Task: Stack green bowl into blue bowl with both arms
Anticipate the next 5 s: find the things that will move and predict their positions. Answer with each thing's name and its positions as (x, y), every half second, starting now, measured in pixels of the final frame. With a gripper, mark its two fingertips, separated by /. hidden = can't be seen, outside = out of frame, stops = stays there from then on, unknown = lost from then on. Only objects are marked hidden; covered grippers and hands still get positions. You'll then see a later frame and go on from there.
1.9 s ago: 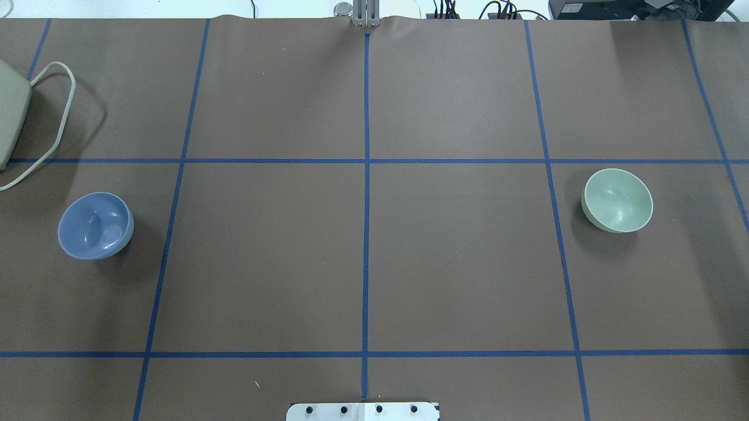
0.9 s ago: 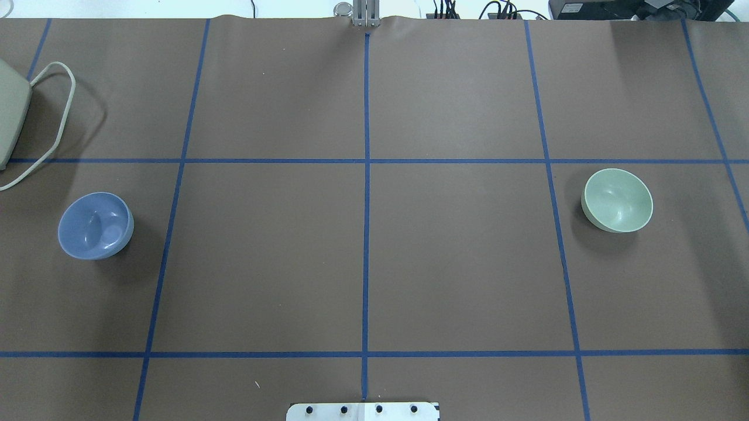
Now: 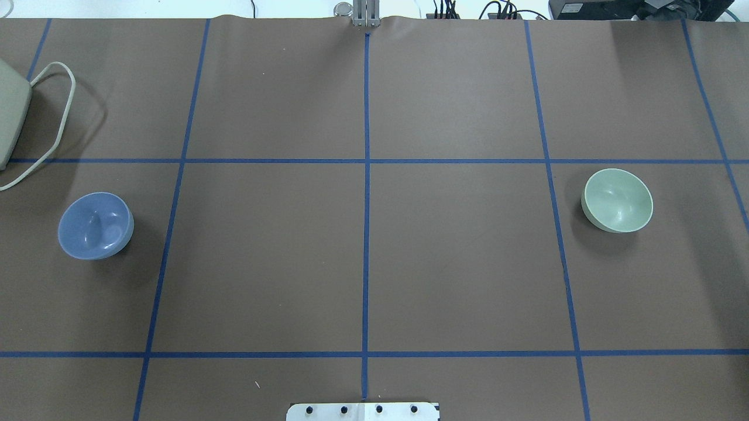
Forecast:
blue bowl: (96, 226) (96, 226) (96, 226) (98, 227) (127, 215) (165, 199) (214, 194) (286, 210) (358, 226) (367, 230) (369, 232)
robot's left gripper: outside outside/(28, 166) (41, 201)/(80, 211) (63, 215)/(84, 222) (75, 219)/(77, 219) (98, 208)/(100, 208) (207, 187)/(209, 187) (310, 215)/(312, 215) (332, 223)/(333, 224) (335, 227)/(336, 227) (323, 218)/(352, 220)

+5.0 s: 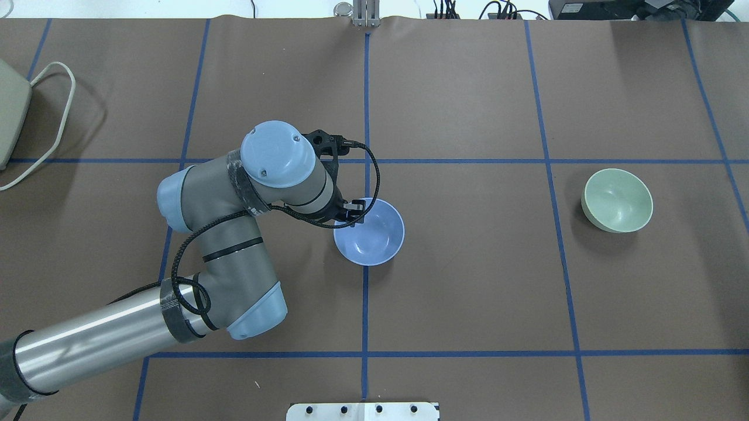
green bowl: (617, 200) (617, 200) (617, 200) (617, 200) (617, 200) (617, 200) (616, 200) (615, 199) (612, 199) (571, 172) (494, 155)
robot's left gripper: (323, 219)/(351, 221) (251, 181)/(297, 186) (109, 122)/(155, 138) outside outside outside outside outside outside outside outside
robot's right gripper: outside outside outside (683, 149)/(729, 150) (636, 162)/(682, 158) (641, 176)/(683, 168) (633, 185)/(665, 178) (632, 193)/(654, 188) (640, 192)/(642, 192) (610, 175)/(612, 175) (527, 150)/(529, 150)

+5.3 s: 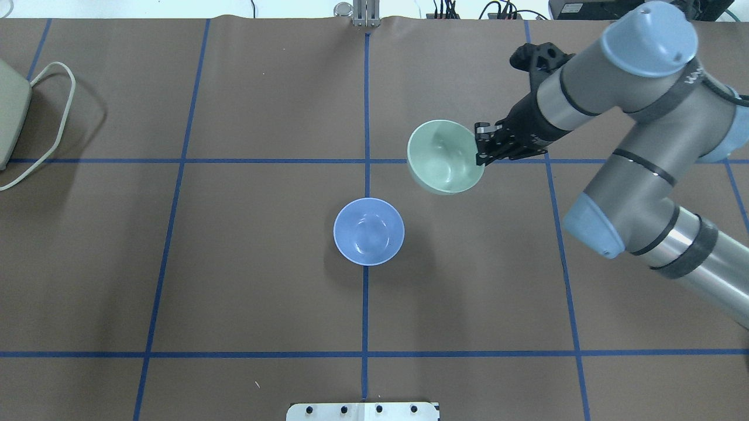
green bowl: (446, 157) (410, 187) (373, 217) (369, 227) stops
robot's right gripper: (479, 161)/(481, 162) (405, 207)/(407, 208) (400, 226)/(402, 226) (403, 231)/(405, 231) (403, 233)/(405, 234) (401, 234)/(404, 234) (403, 201)/(433, 207) (510, 130)/(556, 128) (688, 141)/(735, 133) outside outside

